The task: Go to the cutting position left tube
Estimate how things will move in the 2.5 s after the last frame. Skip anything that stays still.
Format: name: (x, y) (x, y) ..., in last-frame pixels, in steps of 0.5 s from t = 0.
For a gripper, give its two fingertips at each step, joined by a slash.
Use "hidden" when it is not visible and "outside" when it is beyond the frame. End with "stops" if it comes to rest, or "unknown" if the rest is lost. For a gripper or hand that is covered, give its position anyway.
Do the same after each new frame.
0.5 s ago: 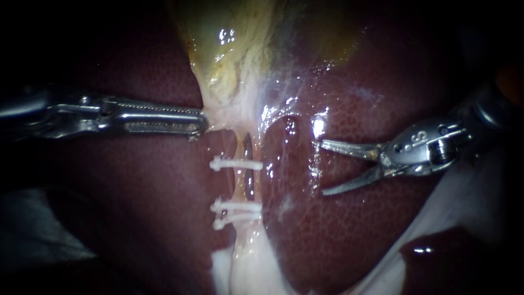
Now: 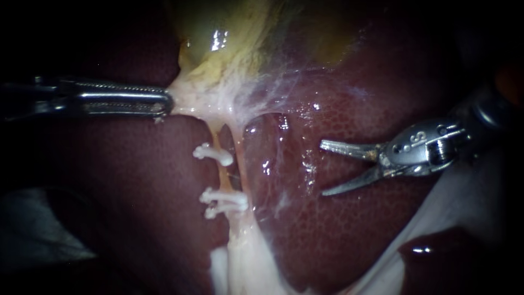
right gripper: (321, 144)/(322, 193) (266, 168)/(266, 216) (237, 174)/(235, 218) (220, 172)/(219, 213) (199, 171)/(201, 211) (186, 170)/(190, 210)

